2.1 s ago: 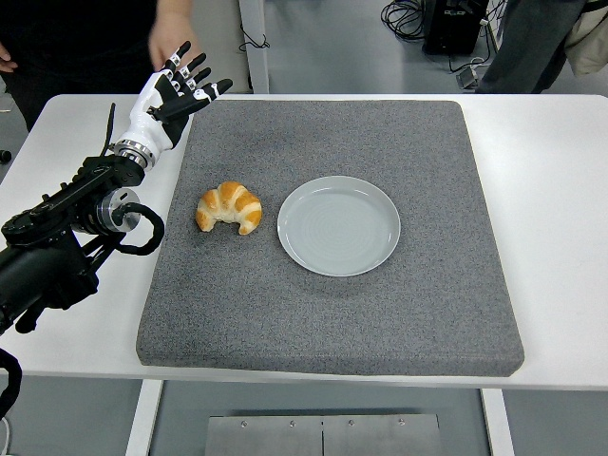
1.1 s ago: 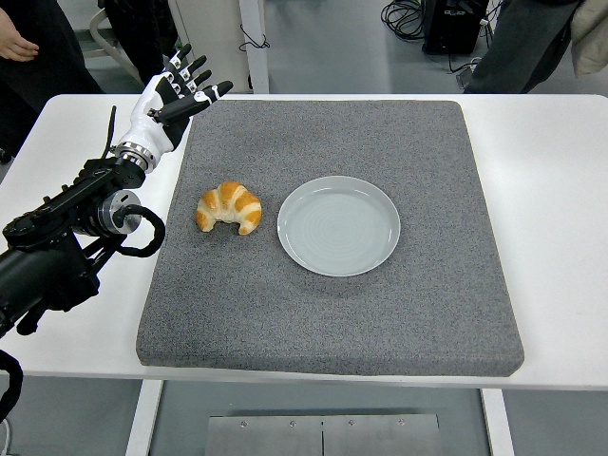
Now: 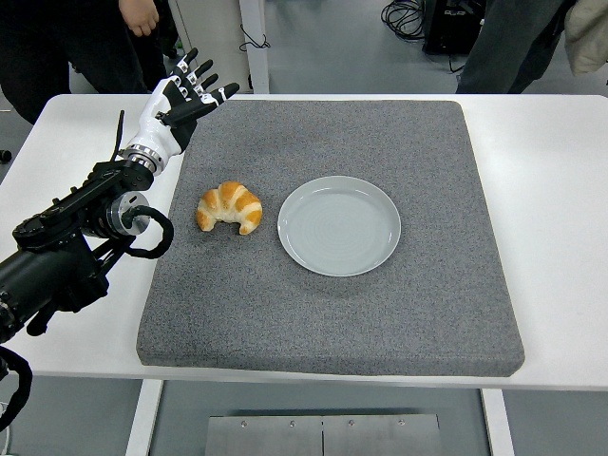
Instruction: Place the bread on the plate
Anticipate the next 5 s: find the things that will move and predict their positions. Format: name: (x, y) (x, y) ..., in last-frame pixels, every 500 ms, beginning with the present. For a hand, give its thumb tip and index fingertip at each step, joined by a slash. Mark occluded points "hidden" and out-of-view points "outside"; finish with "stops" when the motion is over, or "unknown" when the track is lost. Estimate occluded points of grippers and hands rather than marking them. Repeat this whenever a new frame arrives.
croissant: (229, 206) (229, 206) (229, 206) (229, 206) (229, 206) (229, 206) (229, 206) (229, 206) (231, 200) (230, 190) (214, 129)
left robot hand: (237, 86)/(196, 50) (234, 82)/(192, 45) (245, 86)/(206, 37) (247, 125)/(229, 56) (232, 207)/(253, 119) (212, 229)/(243, 148) (229, 225)/(255, 145) (238, 227)/(261, 150) (243, 220)/(264, 162) (242, 207)/(259, 172) (227, 149)/(246, 118)

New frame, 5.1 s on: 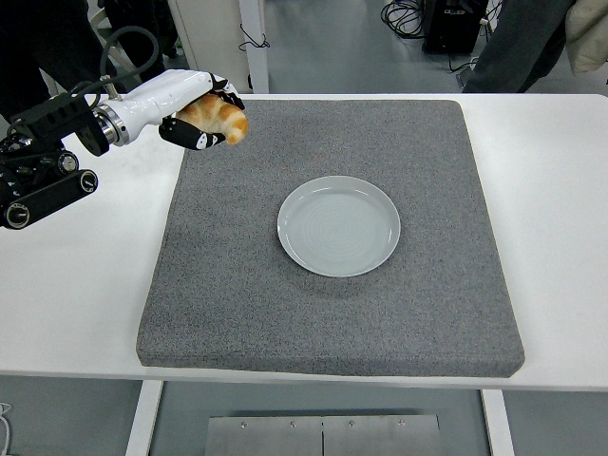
croissant: (211, 118) (216, 65) (253, 56) (334, 90) (352, 158) (336, 201) (332, 219) (335, 223) (335, 220) (335, 218) (336, 214)
left robot hand: (224, 138)/(243, 106) (231, 87)/(252, 53) (267, 78)/(291, 44) (345, 111)/(373, 79) (359, 175)/(389, 148) (342, 216)/(371, 192) (339, 235)/(365, 210) (343, 240)/(368, 215) (343, 237)/(371, 207) (342, 235)/(375, 196) (342, 232)/(375, 182)

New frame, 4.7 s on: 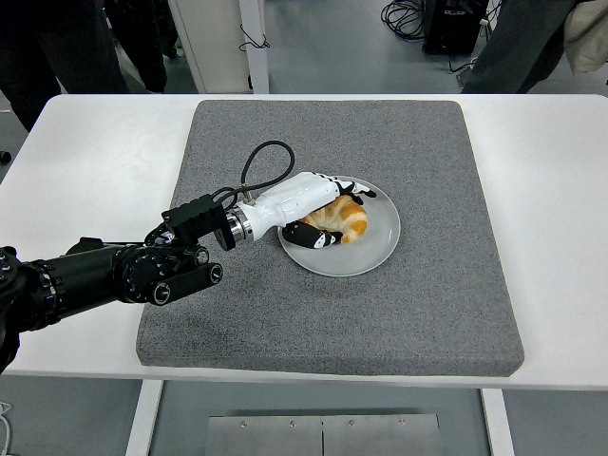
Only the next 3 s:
left robot hand: (341, 236)/(375, 195) (342, 230)/(375, 175) (346, 211)/(371, 140) (337, 154)/(337, 71) (288, 81)/(261, 12) (228, 45)/(190, 3) (206, 57)/(164, 14)

